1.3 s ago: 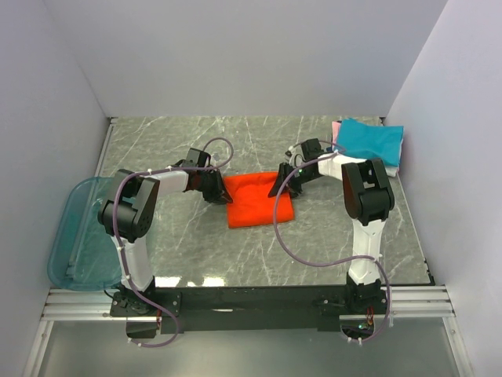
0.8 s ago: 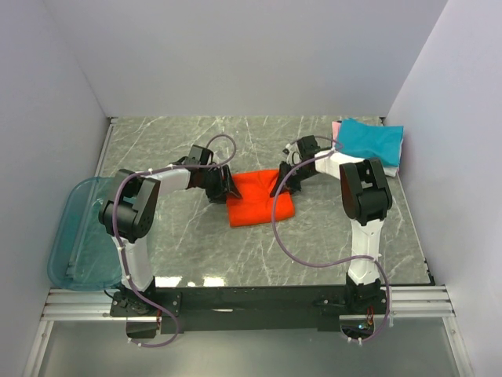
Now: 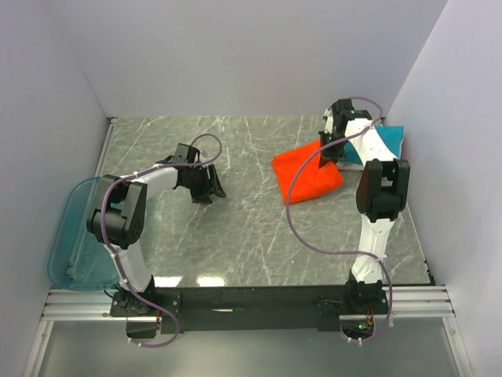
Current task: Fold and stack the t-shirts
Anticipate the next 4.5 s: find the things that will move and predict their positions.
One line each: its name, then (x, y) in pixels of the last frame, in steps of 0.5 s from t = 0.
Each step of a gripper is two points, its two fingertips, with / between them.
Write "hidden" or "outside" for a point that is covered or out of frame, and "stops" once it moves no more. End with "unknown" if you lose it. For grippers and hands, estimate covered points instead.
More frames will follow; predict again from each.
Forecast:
folded orange t-shirt: (307, 172) (323, 152) (329, 131) (341, 126) (354, 126) (364, 127) (366, 132) (366, 138) stops
robot's left gripper: (212, 202)/(225, 196) (212, 203)/(225, 198) (212, 205)/(225, 200) (212, 207)/(224, 202) (211, 208)/(224, 203) (209, 210)/(222, 204) (207, 207)/(220, 202) (203, 192)/(217, 186) (195, 183)/(209, 178) (182, 184)/(197, 178)
robot's right gripper: (321, 167)/(322, 167) (328, 143)/(329, 143) (336, 123)/(337, 123) (350, 118)/(350, 118) (364, 116)/(365, 117) (376, 126)/(376, 126) (382, 128)/(394, 135) (395, 132)/(417, 142) (354, 156)/(377, 163) (318, 193)/(340, 197)

